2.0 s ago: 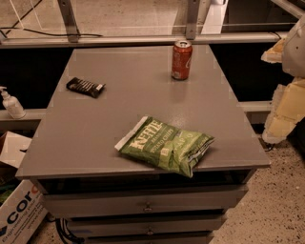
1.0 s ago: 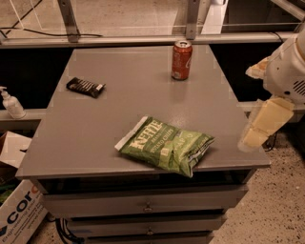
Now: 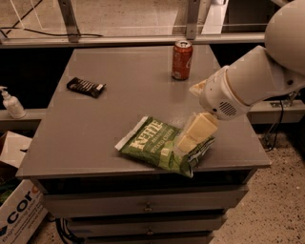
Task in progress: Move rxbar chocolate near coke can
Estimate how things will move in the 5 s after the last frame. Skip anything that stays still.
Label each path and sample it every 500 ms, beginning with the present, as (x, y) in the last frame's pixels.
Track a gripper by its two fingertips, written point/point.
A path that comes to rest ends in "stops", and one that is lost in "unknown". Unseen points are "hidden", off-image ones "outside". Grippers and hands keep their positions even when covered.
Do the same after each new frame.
robot gripper: (178, 152)/(191, 90) (172, 150)/(187, 89) (152, 144)/(176, 89) (134, 135)/(163, 89) (115, 128)/(146, 86) (95, 121)/(127, 80) (75, 114)/(108, 75) (73, 114)/(105, 74) (72, 113)/(104, 72) (74, 110)/(104, 73) (75, 108)/(102, 76)

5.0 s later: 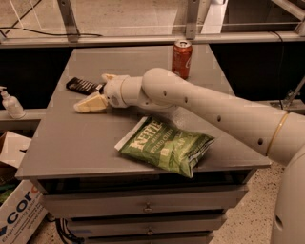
black rxbar chocolate bar: (86, 87) (82, 88) (84, 85) (85, 84) (88, 83) (107, 82) (121, 82) (136, 81) (151, 79) (164, 78) (170, 80)
robot gripper: (75, 108)/(102, 76) (78, 103)/(93, 84) (90, 90)/(91, 88) (89, 87)/(90, 85) (92, 82)/(93, 80) (112, 81)/(113, 79) (129, 81)/(130, 79) (144, 79)/(145, 77) (160, 77)/(161, 75) (171, 76)/(173, 74) (179, 78)/(181, 76)

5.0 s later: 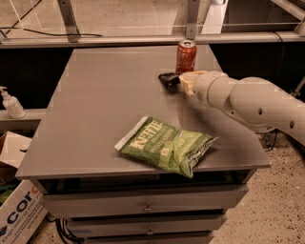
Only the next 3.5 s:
robot gripper: (179, 78)/(181, 76) (178, 83)/(184, 78) (173, 90)/(192, 78) (172, 93)/(206, 72) (170, 97)/(221, 66) (174, 92)/(227, 59) (174, 94)/(226, 61) (193, 87)/(248, 51)

